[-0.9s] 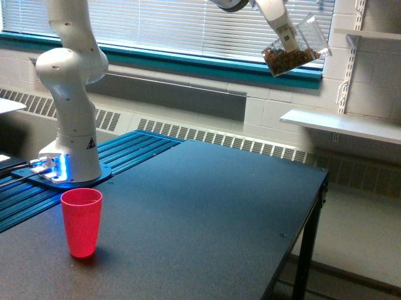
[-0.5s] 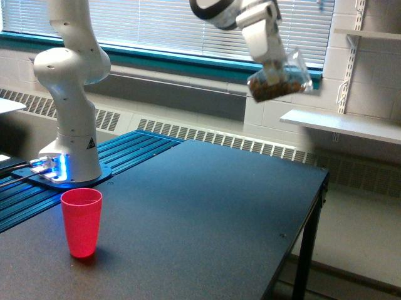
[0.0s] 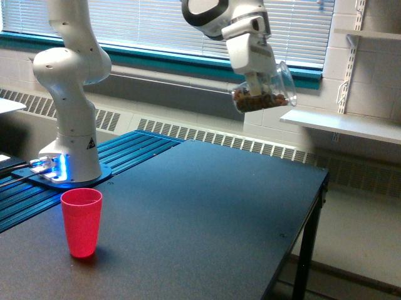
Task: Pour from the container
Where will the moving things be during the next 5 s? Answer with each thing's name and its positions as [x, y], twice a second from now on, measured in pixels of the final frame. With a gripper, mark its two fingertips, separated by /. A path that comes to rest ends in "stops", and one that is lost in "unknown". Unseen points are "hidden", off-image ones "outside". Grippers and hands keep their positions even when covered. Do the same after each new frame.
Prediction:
clear plastic cup: [265, 90] [232, 96] [198, 104] [163, 114] [132, 123] [106, 131] [87, 140] [79, 150] [71, 159] [76, 165] [81, 170]
brown almonds: [259, 101] [227, 106] [193, 112] [159, 120] [131, 128] [108, 135] [91, 143] [83, 150] [76, 158] [81, 164] [86, 171]
white robot gripper: [256, 95]/[270, 89] [218, 100]/[239, 96] [180, 107]/[208, 104] [142, 115]/[176, 114] [112, 122]/[149, 122] [86, 130]/[125, 130] [67, 138]/[107, 138] [60, 147]/[100, 146] [53, 156]/[93, 154] [57, 162]/[98, 159] [61, 167]/[103, 164]

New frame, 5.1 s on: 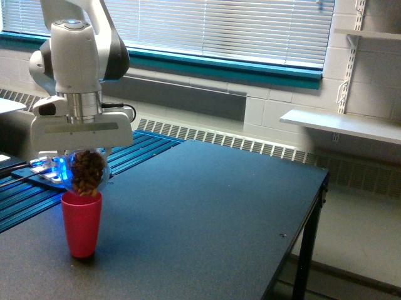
brown almonds: [87, 172] [89, 171] [90, 167] [90, 169] [88, 176] [91, 182] [90, 193] [87, 207] [85, 221] [84, 233] [83, 239]
white robot gripper: [63, 167]/[106, 164] [66, 167]/[108, 164] [68, 164]/[110, 161] [67, 164]/[109, 162] [66, 166]/[108, 166] [69, 167]/[110, 167] [71, 165]/[113, 166] [69, 162]/[110, 164] [66, 161]/[107, 164] stops

